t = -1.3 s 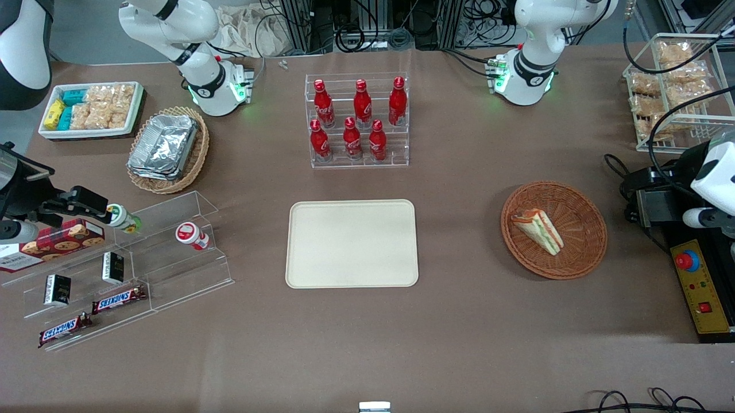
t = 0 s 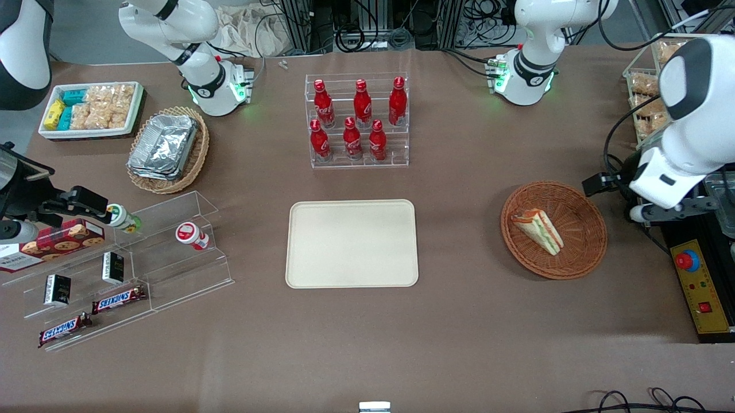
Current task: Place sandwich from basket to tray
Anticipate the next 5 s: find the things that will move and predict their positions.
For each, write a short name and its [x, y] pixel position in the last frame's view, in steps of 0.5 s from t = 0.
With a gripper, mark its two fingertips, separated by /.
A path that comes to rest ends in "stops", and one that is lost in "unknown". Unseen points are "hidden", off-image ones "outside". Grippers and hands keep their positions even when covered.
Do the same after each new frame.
wrapped triangular sandwich: [539, 231] [539, 231] [539, 231] [540, 229] [542, 227] [544, 225] [562, 220] [554, 216] [505, 225] [444, 238] [414, 243]
gripper: [587, 194]/[628, 187] [560, 212]/[592, 199] [542, 223]/[570, 208] [535, 229]/[560, 213] [532, 230]/[551, 217] [539, 225]/[544, 222] [561, 213]/[566, 210] [561, 207]/[567, 205] [500, 211]/[506, 210] [437, 225]/[443, 225] [401, 235]/[406, 235]

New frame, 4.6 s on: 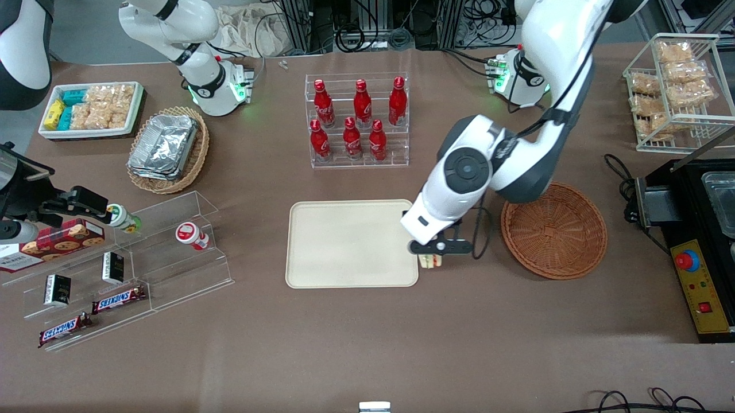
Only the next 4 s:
wrapped triangular sandwich: [427, 242] [408, 244] [398, 244] stops
gripper: [424, 229]/[429, 229] [396, 234]/[401, 234] [396, 237]/[402, 237] [392, 236]/[420, 236] [455, 213]/[493, 215] [554, 197]/[598, 202] [592, 188]/[639, 189] [605, 189]/[653, 188] [624, 189]/[671, 186]

